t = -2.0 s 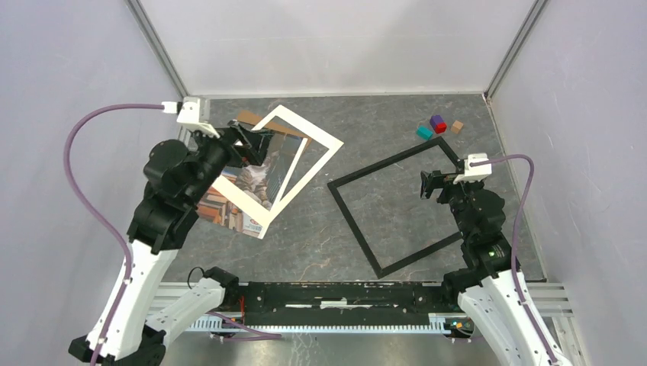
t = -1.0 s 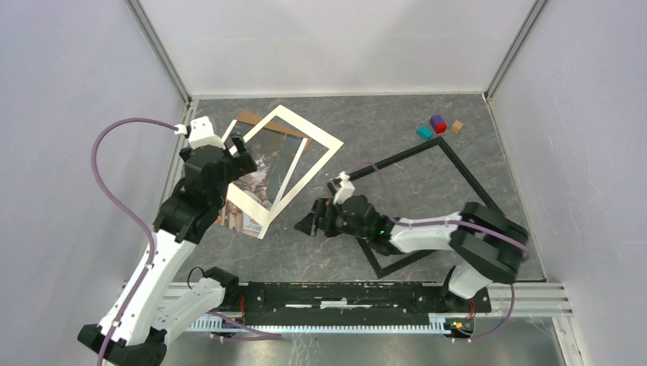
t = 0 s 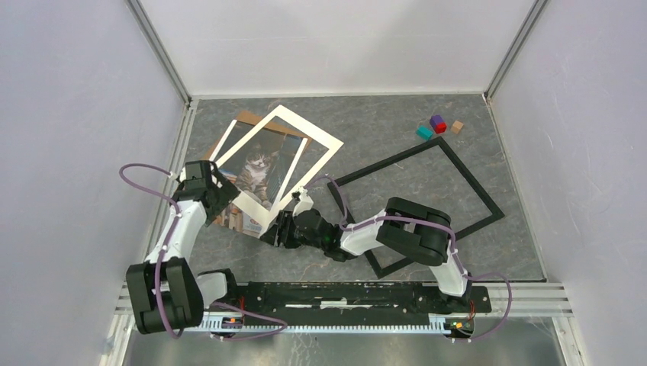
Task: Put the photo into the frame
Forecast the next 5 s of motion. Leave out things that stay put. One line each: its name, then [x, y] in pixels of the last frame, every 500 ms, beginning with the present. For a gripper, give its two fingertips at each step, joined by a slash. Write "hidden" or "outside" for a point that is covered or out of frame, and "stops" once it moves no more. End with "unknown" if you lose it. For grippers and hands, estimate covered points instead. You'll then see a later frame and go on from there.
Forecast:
cream mat border: [275, 162] [275, 162] [276, 154] [275, 148] stops
robot's left gripper: [216, 215]/[235, 195] [224, 225]/[241, 204] [228, 224]/[245, 202] [252, 217]/[269, 198] [244, 205]/[262, 186] [245, 211]/[264, 193] [246, 212]/[265, 194] [247, 219]/[266, 201] [221, 188]/[239, 168] [200, 181]/[218, 161] [200, 176]/[219, 159]
robot's right gripper: [261, 237]/[273, 237] [268, 237]/[280, 236] [278, 232]/[289, 232] [291, 226]/[302, 227] [291, 220]/[301, 221] [283, 218]/[294, 220] [277, 219]/[287, 222] [287, 218]/[300, 217] [279, 218]/[295, 214] [285, 204]/[301, 201] [283, 204]/[298, 201]

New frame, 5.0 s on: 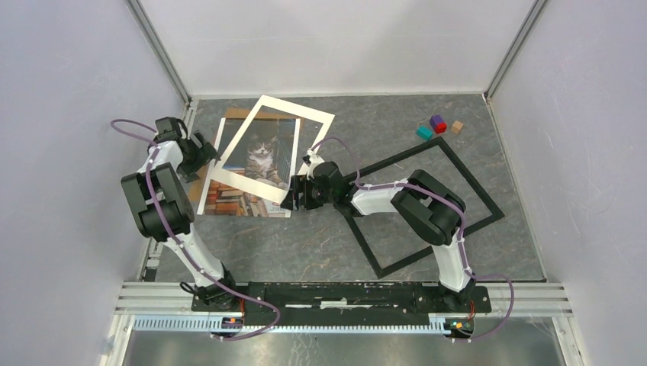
robot's left gripper: [200, 176]/[218, 159] [199, 178]/[215, 159] [205, 186]/[220, 166] [209, 193]/[223, 173] [213, 208]/[227, 186] [208, 212]/[225, 190] [221, 222]/[238, 201] [222, 222]/[239, 201] [230, 221]/[246, 199] [234, 223]/[252, 202] [212, 211]/[229, 191]
robot's right gripper: [283, 204]/[298, 201] [281, 203]/[297, 202] [283, 204]/[297, 205] [288, 210]/[302, 211] [288, 209]/[299, 210] [299, 217]/[311, 219] [294, 210]/[309, 210] [288, 202]/[303, 204] [294, 203]/[306, 208] [300, 209]/[314, 211] [295, 207]/[309, 207]

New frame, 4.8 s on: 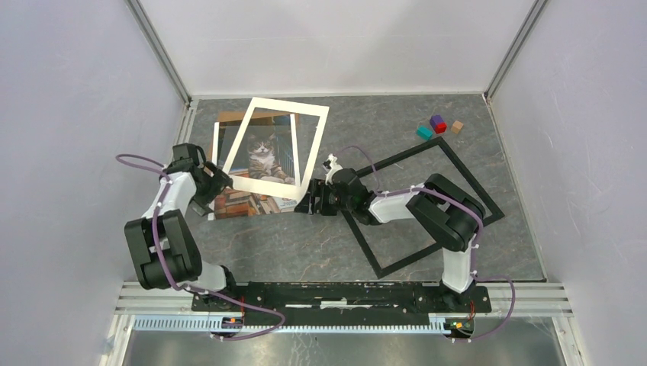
clear glazing sheet: [262, 163] [262, 163] [262, 163] [262, 163] [262, 163] [262, 163] [262, 163] [262, 163] [262, 163] [281, 155] [344, 157]
robot's left gripper: [214, 209]/[231, 188] [213, 216]/[231, 197] [214, 217]/[232, 196] [217, 216]/[234, 196] [225, 216]/[241, 195] [231, 217]/[246, 195] [234, 218]/[248, 196] [235, 219]/[248, 196] [234, 220]/[248, 197] [230, 190]/[250, 173] [278, 160]/[303, 154]
robot's right gripper: [296, 209]/[311, 209] [292, 203]/[308, 204] [290, 199]/[303, 205] [288, 194]/[295, 202] [291, 190]/[295, 199] [297, 193]/[300, 204] [298, 192]/[298, 202] [294, 194]/[295, 204] [290, 195]/[294, 199] [298, 179]/[298, 179] [380, 182]/[380, 182]

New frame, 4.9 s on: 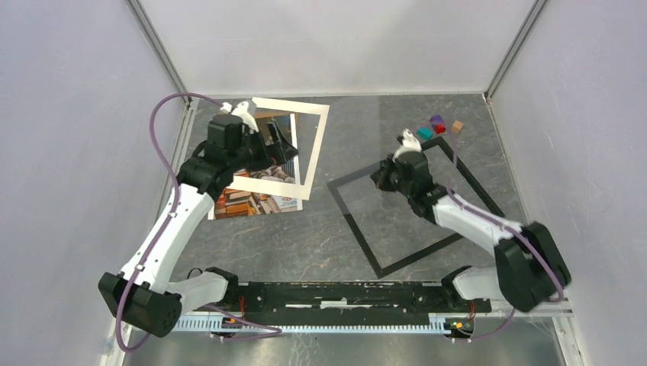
clear glazing sheet: [338, 156] [390, 169] [401, 173] [401, 172] [403, 177] stops
robot's left gripper: [272, 158]/[297, 151] [298, 180]/[323, 178] [302, 180]/[326, 178] [305, 183]/[329, 181] [306, 180]/[330, 178] [318, 191]/[338, 185] [345, 220]/[359, 209] [356, 212]/[375, 227] [378, 223]/[384, 250] [386, 218]/[389, 234] [389, 223]/[389, 223]
robot's right gripper: [372, 174]/[372, 174] [413, 205]/[413, 205] [405, 203]/[407, 204] [406, 200]/[406, 200] [406, 213]/[406, 213] [411, 218]/[411, 218] [408, 213]/[408, 213] stops

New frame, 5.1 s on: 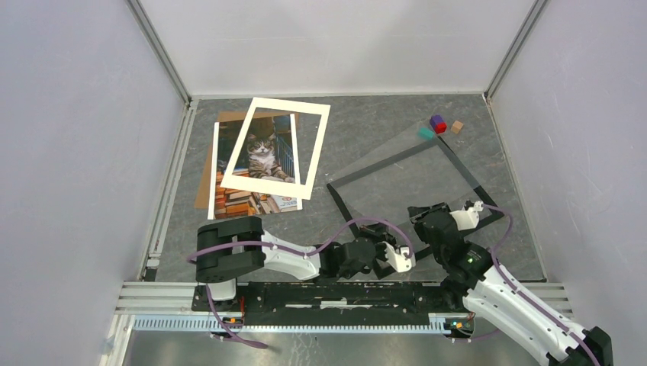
clear glazing sheet: [402, 181] [400, 181] [400, 181] [406, 185] [411, 190] [417, 194] [418, 195] [418, 196] [417, 197] stops
robot's left gripper: [388, 222]/[388, 222] [384, 221]/[384, 221] [383, 223]/[383, 223] [383, 224]/[383, 224] [369, 211]/[383, 238] [334, 160]/[357, 179] [329, 171]/[351, 188] [329, 173]/[351, 190] stops
robot's right gripper: [410, 208]/[414, 216] [420, 197]/[434, 215] [423, 196]/[430, 210] [424, 204]/[424, 204] [426, 208]/[426, 208] [432, 214]/[432, 214] [432, 218]/[432, 218] [432, 221]/[432, 221] [431, 225]/[431, 225] [429, 227]/[429, 227] [426, 229]/[426, 229]

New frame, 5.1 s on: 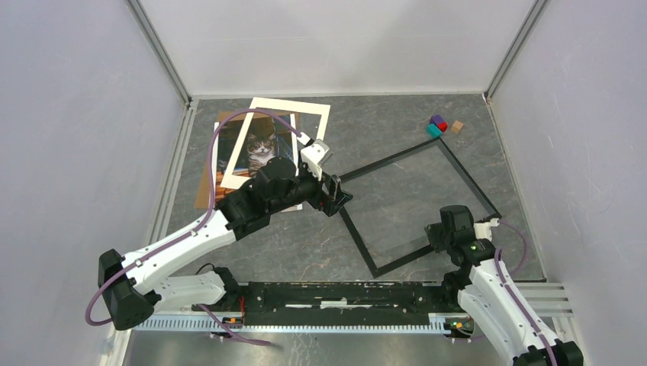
clear glazing sheet: [412, 199] [412, 199] [412, 198] [412, 196] [410, 190] [411, 190] [414, 185] [409, 151] [403, 134] [383, 135] [380, 172]
robot's left gripper: [332, 177]/[352, 195] [332, 178]/[352, 195] [332, 178]/[352, 195] [332, 178]/[353, 195] [333, 179]/[353, 196] [333, 179]/[353, 196] [332, 178]/[352, 195] [306, 164]/[331, 177] [298, 159]/[324, 170] stops
robot's right gripper: [426, 229]/[426, 229] [426, 230]/[426, 230] [425, 230]/[425, 230] [422, 224]/[425, 230] [416, 207]/[422, 215] [418, 206]/[418, 207] [421, 193]/[421, 193] [410, 150]/[410, 150] [398, 134]/[398, 134] [396, 114]/[396, 114] [399, 187]/[399, 187]

